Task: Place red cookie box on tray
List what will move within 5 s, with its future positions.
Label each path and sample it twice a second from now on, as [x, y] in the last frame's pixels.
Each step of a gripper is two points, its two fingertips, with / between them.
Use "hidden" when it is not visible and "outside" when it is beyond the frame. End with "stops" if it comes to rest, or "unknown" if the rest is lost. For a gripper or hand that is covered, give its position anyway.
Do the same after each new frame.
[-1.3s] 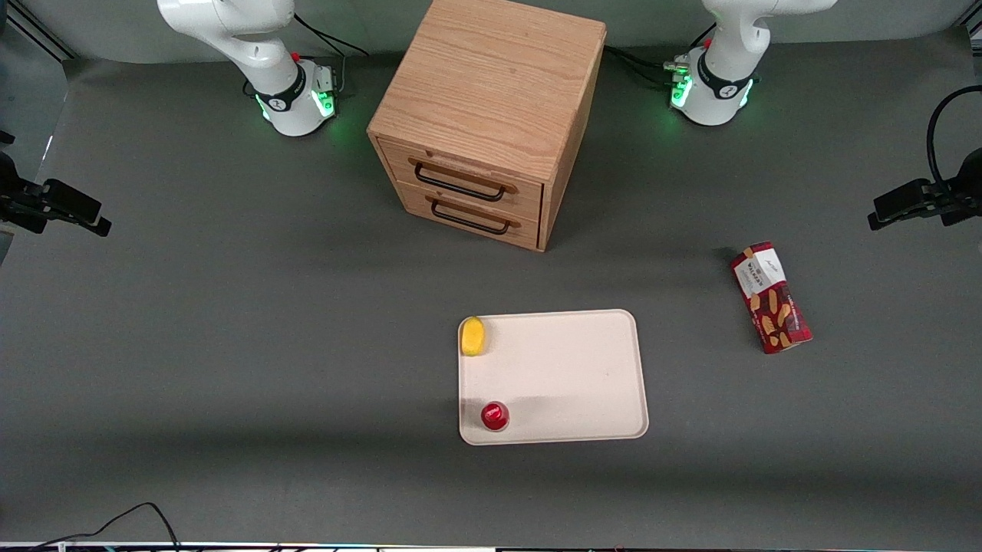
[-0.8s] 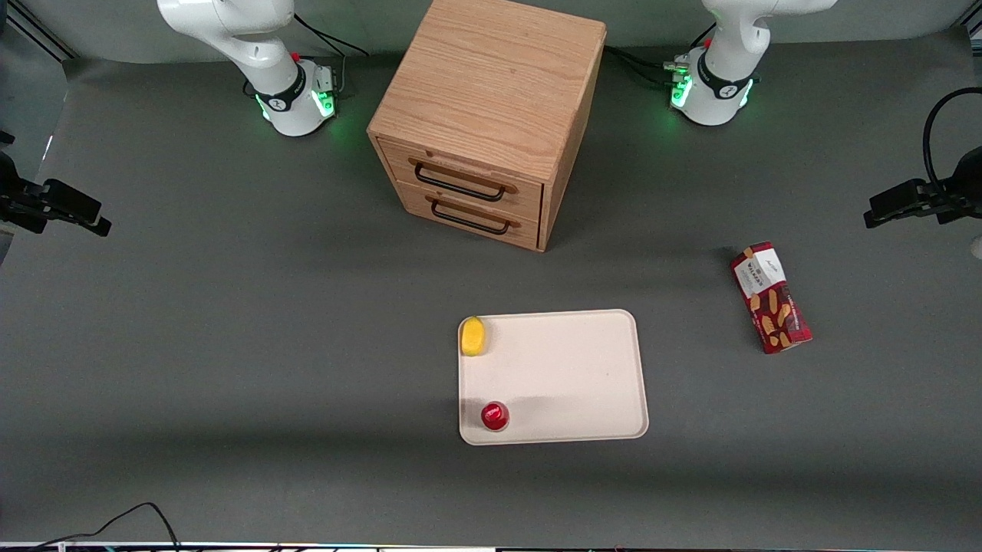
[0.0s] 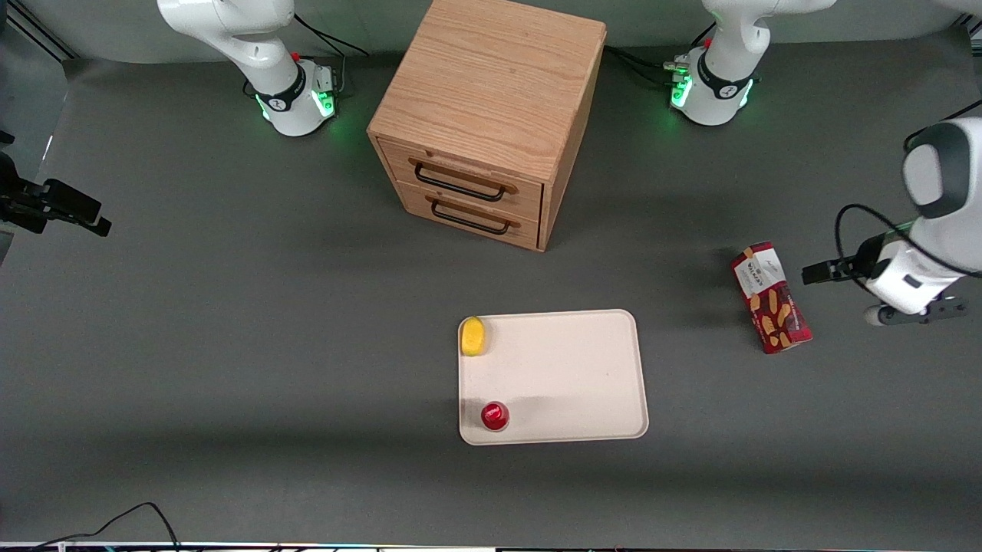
red cookie box: [770, 297] [770, 297] [772, 296] [799, 264] [843, 214] [745, 264] [630, 336] [613, 351] [605, 356] stops
gripper: [807, 278]/[856, 272] [767, 301]/[807, 293] [769, 302]/[781, 299] [786, 276]/[789, 275] [864, 204]/[868, 204] [715, 280]/[718, 279] [629, 344]/[632, 343] [612, 353]/[614, 352] [603, 360]/[608, 358] [595, 364]/[630, 350] [645, 319]/[696, 305]

